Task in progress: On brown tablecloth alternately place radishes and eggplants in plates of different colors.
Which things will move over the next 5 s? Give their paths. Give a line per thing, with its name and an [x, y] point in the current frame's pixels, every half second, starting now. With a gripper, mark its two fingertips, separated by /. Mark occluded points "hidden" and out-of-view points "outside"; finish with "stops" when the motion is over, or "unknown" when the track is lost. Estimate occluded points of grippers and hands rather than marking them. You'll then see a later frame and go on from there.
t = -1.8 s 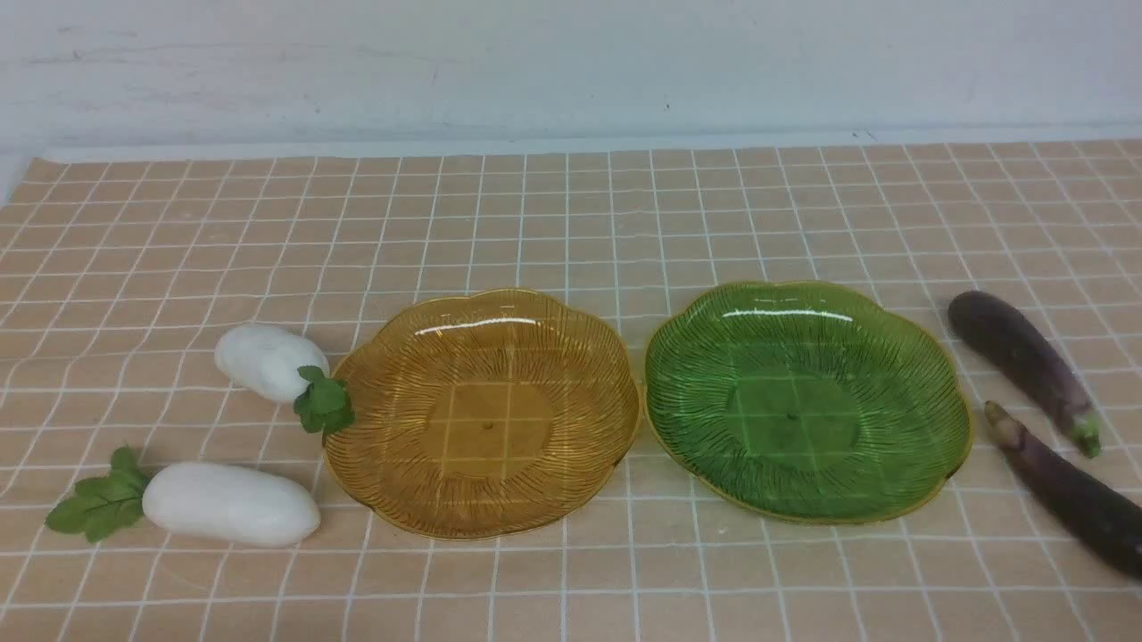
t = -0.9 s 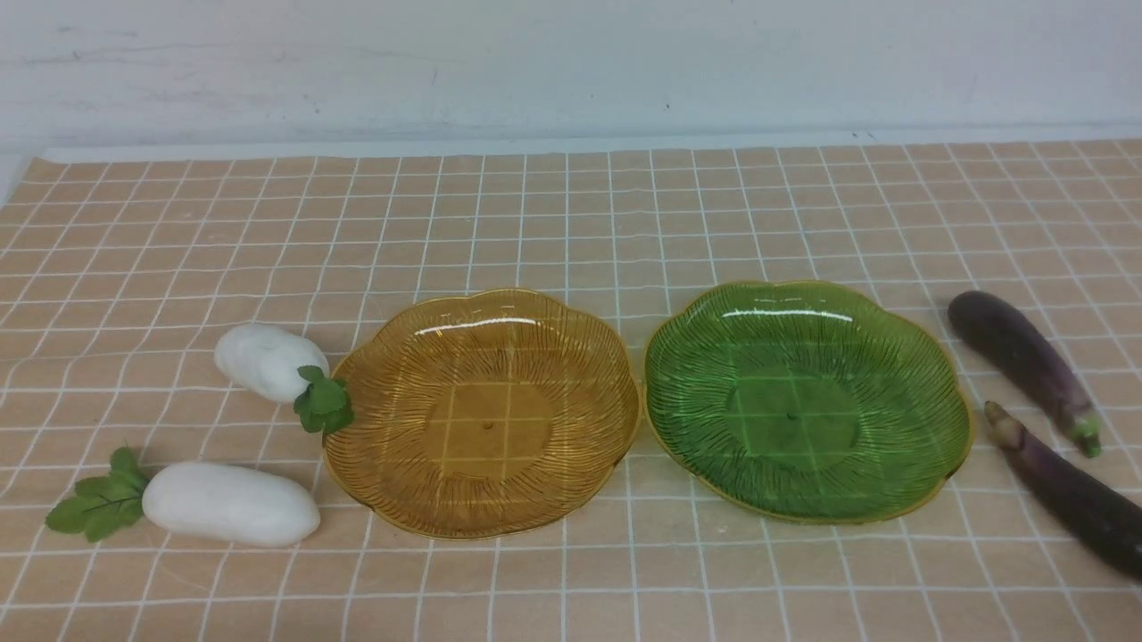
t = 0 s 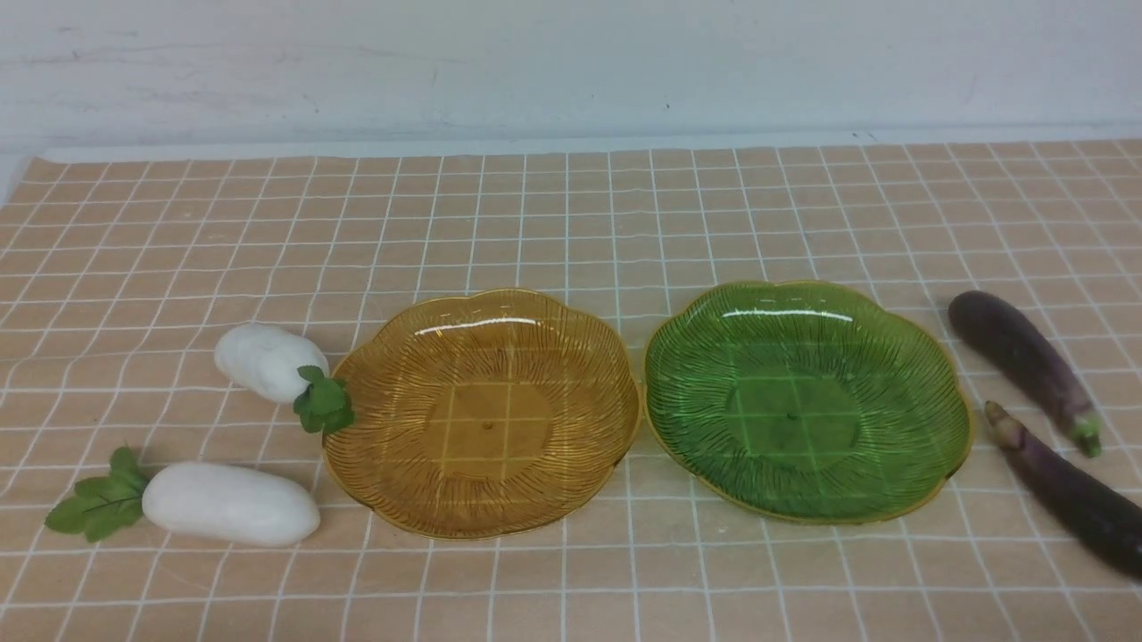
purple eggplant with green stem: [1022, 364] [1022, 364] [1022, 364] [1022, 364] [1033, 362] [1047, 284] [835, 358] [846, 374] [855, 387] stops
robot's left gripper: outside [181, 600]/[184, 598] outside outside outside stops
robot's right gripper: outside outside outside [1040, 368]/[1124, 352] [988, 351]/[1066, 339] [995, 280]/[1045, 279] [818, 375]/[860, 358] [920, 372]/[986, 349] [1059, 519]/[1132, 503] [1076, 413]/[1077, 413] [1032, 521]/[1099, 507]

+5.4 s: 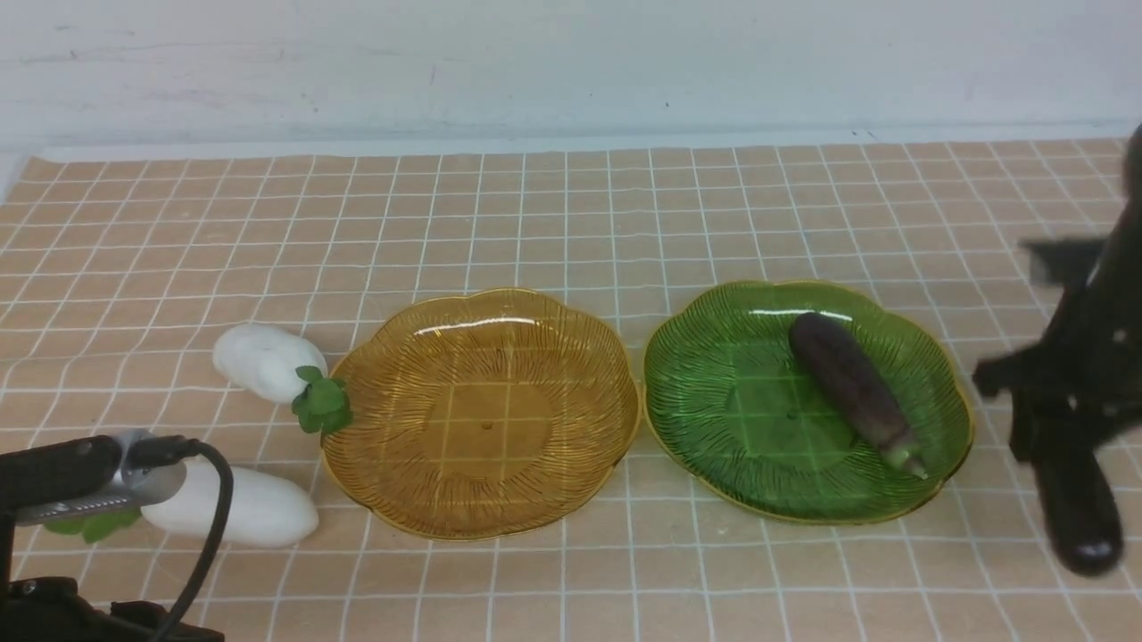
dark purple eggplant: [1067, 478] [971, 457] [875, 436] [801, 418] [819, 414] [827, 411] stops
white radish with long leaves: [196, 501] [196, 501] [196, 501] [204, 491] [241, 440] [201, 316] [323, 349] [476, 425] [468, 426] [461, 428] [459, 429]
white radish with bunched leaves: [282, 373] [282, 373] [282, 373] [282, 373] [282, 373] [282, 373] [282, 373] [282, 373] [282, 373] [282, 373] [376, 383]
robot's left gripper: outside [174, 640]/[225, 633] [84, 555]/[169, 527] [203, 531]/[257, 482] [254, 494]/[294, 450] [168, 404]/[212, 369] [429, 413]/[486, 395] [214, 299]/[238, 292] [221, 347]/[277, 307] [267, 331]/[311, 299] [454, 277]/[506, 259]
robot's right gripper: [1023, 457]/[1066, 454] [771, 385]/[807, 377] [798, 316]/[834, 308] [877, 281]/[877, 281] [876, 287]/[876, 287] [876, 288]/[876, 288] stops

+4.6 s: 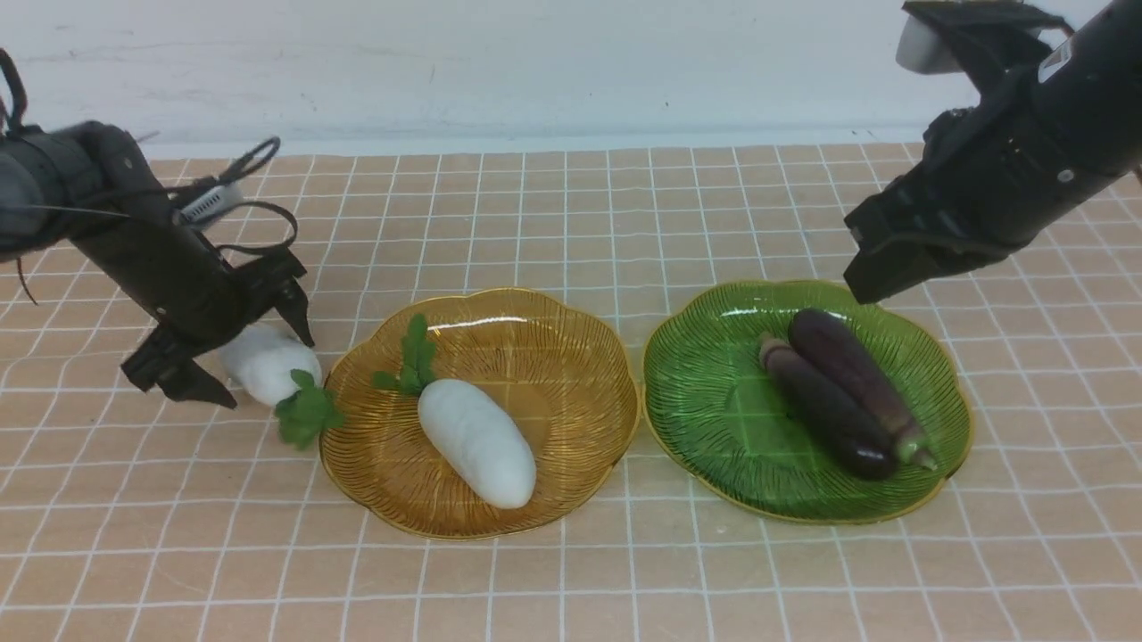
white radish with bunched leaves: [278, 376] [400, 385] [522, 394] [537, 403] stops
robot's left gripper: [284, 266]/[329, 237] [489, 285]/[545, 269] [488, 352]/[566, 335] [507, 264]/[538, 260] [507, 260]/[510, 259] [450, 209]/[453, 209] [287, 262]/[291, 263] [128, 575]/[132, 576] [44, 491]/[49, 492] [65, 502]/[70, 503] [60, 592]/[65, 593]
robot's right gripper: [859, 290]/[859, 290] [867, 290]/[867, 290] [967, 215]/[967, 215] outside outside outside outside outside stops

